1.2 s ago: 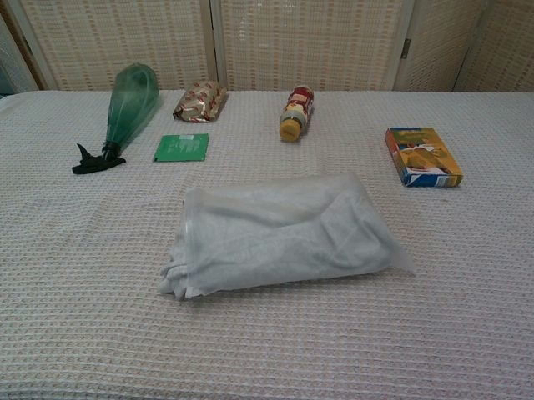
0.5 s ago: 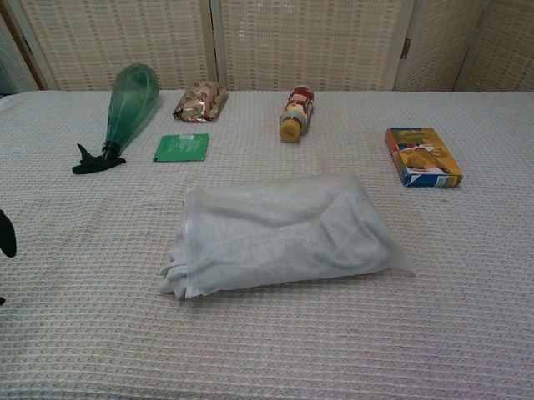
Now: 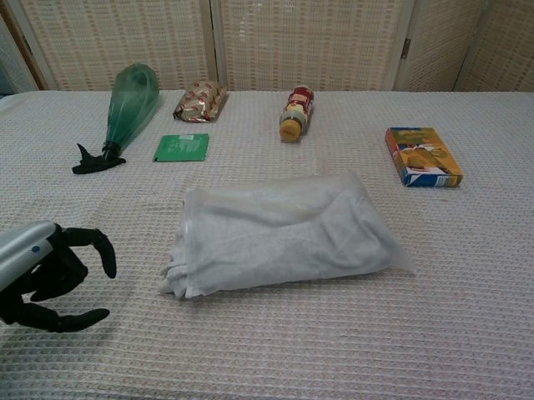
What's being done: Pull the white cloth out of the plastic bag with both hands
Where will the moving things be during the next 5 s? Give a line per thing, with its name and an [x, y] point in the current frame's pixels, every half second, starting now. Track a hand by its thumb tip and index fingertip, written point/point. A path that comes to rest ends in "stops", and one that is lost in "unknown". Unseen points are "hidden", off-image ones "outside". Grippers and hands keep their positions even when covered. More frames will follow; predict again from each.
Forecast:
left robot hand: [107, 312]/[112, 275] [153, 310]/[153, 273] [172, 297]/[172, 267] [179, 287]/[183, 267] [177, 278]/[182, 261] [168, 266]/[172, 254] [164, 268]/[167, 256] [166, 271]/[169, 260] [168, 270]/[172, 259] [168, 268]/[172, 257] [166, 266]/[170, 255]
right robot hand: outside outside outside outside outside outside outside outside [469, 269]/[471, 238] [431, 268]/[438, 242] [407, 264]/[416, 247]

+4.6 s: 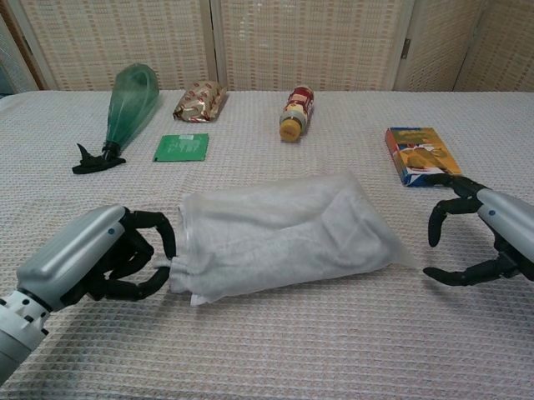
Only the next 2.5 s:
white cloth: [276, 239] [276, 238] [275, 236] [269, 238] [184, 244] [153, 248]
translucent plastic bag: [284, 236] [284, 234] [284, 233] [321, 226] [411, 217] [451, 212]
left robot hand: [167, 267]/[171, 257] [165, 266]/[170, 254] [161, 261]/[165, 250] [133, 244]/[136, 233] [28, 205]/[36, 193] [4, 204]/[15, 164]
right robot hand: [425, 270]/[433, 245] [403, 262]/[411, 248] [400, 254]/[409, 248] [440, 231]/[451, 226] outside outside

